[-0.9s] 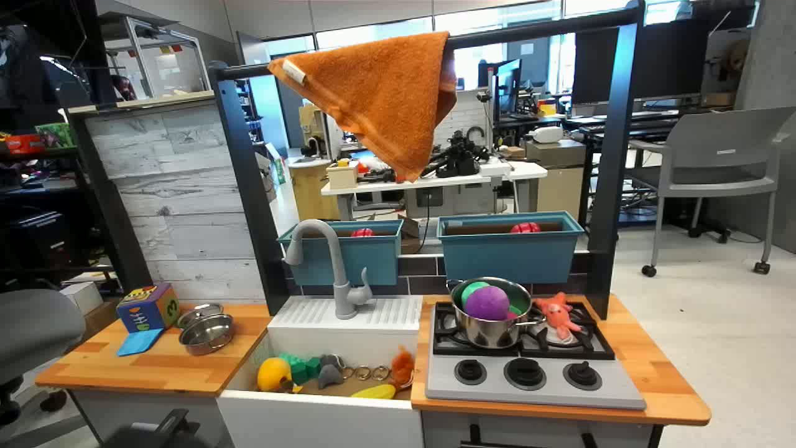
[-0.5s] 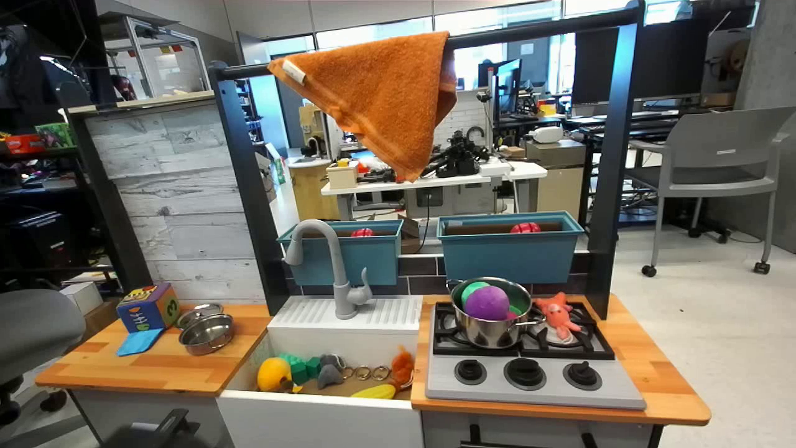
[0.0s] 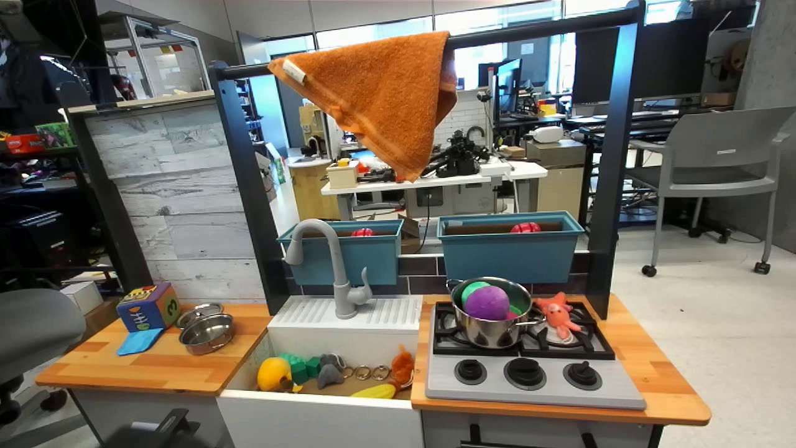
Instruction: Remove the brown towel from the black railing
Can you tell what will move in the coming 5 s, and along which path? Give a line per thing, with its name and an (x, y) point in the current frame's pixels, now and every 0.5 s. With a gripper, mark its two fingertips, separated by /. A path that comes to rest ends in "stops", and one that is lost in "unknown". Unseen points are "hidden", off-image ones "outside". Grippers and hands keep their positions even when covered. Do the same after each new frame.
gripper: (29, 42)/outside (150, 34)/(122, 41) outside (295, 43)/(287, 26) (303, 50)/(299, 38) (297, 61)/(296, 55) (295, 55)/(295, 49) (300, 64)/(301, 57) (302, 76)/(302, 72) (300, 71)/(301, 68) (297, 69)/(298, 65)

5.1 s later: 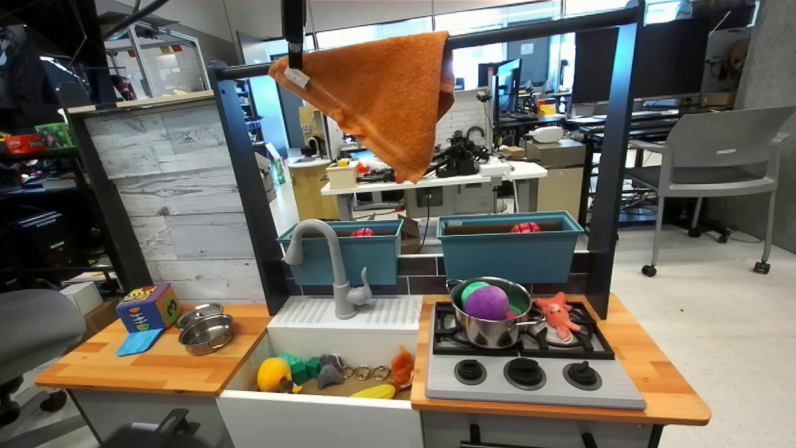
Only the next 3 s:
orange-brown towel: (377, 93) (372, 92) (356, 96) (316, 122) (286, 216) (257, 316) (236, 389)
gripper: (295, 69)/(296, 64) (293, 57)/(293, 57) (276, 60)/(276, 60) (235, 107)/(235, 107) (224, 205)/(223, 205) (216, 196)/(216, 196) (198, 173)/(197, 182)

